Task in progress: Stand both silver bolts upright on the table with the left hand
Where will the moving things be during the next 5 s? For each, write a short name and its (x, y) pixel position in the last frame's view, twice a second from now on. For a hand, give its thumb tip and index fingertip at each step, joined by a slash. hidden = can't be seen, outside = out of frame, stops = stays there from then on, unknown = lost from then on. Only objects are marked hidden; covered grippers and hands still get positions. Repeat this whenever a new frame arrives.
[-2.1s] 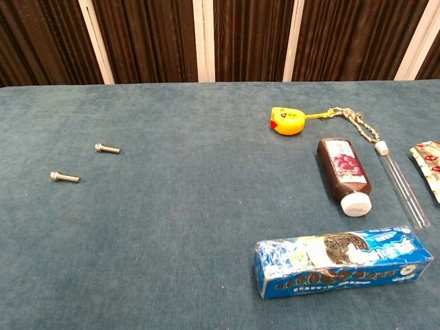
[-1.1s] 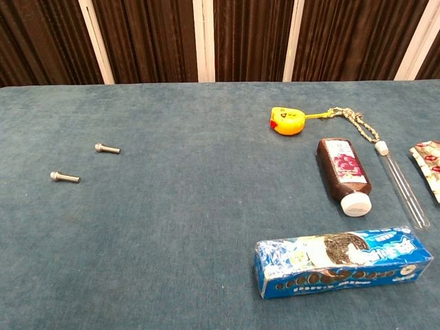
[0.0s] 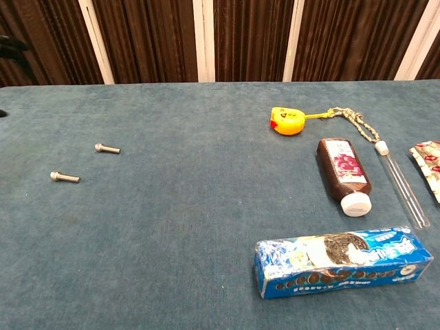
silver bolt: (107, 148) (107, 148) (107, 148) (107, 148) (107, 148) (106, 149) (105, 151) (105, 151) (107, 149) (118, 145) (134, 142)
five-fingered robot hand: (5, 114)/(32, 76) (66, 127)/(82, 99) (96, 151)/(108, 130) (112, 156)/(121, 140) (113, 157)/(119, 145) (112, 157)/(115, 148) (112, 156)/(113, 150) (114, 155)/(115, 150) (115, 152)/(117, 147) (123, 146)/(126, 140) (136, 138)/(138, 132)

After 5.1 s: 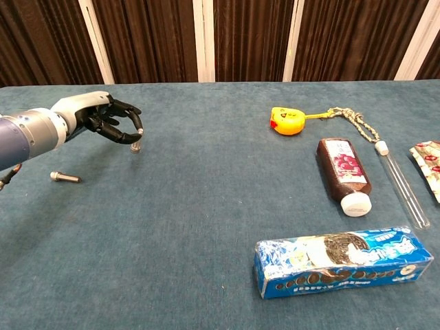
silver bolt: (137, 142) (143, 142) (142, 148) (136, 152) (131, 156) (124, 159) stops
five-fingered robot hand: (139, 136)/(140, 131) (145, 137)/(145, 131) (143, 144)/(144, 138) (137, 147)/(138, 142) (131, 151)/(133, 145) (126, 152)/(130, 145) (118, 141)/(128, 128) (88, 126)/(99, 113) (52, 160)/(65, 145) (58, 177)/(70, 163) (69, 182)/(78, 170)

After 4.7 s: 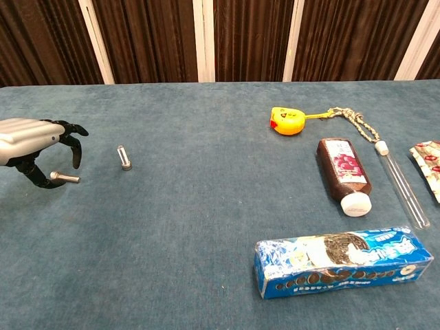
silver bolt: (65, 177) (65, 177) (63, 179) (67, 176) (68, 165) (66, 167) (67, 175) (67, 176) stops
five-fingered robot hand: (64, 181)/(76, 167) (72, 183)/(80, 173) (71, 184)/(75, 177) (74, 180)/(77, 173) (69, 166)/(72, 158) (65, 165)/(66, 157) (64, 171)/(66, 163) (61, 166)/(66, 160) (34, 156)/(47, 139) outside outside

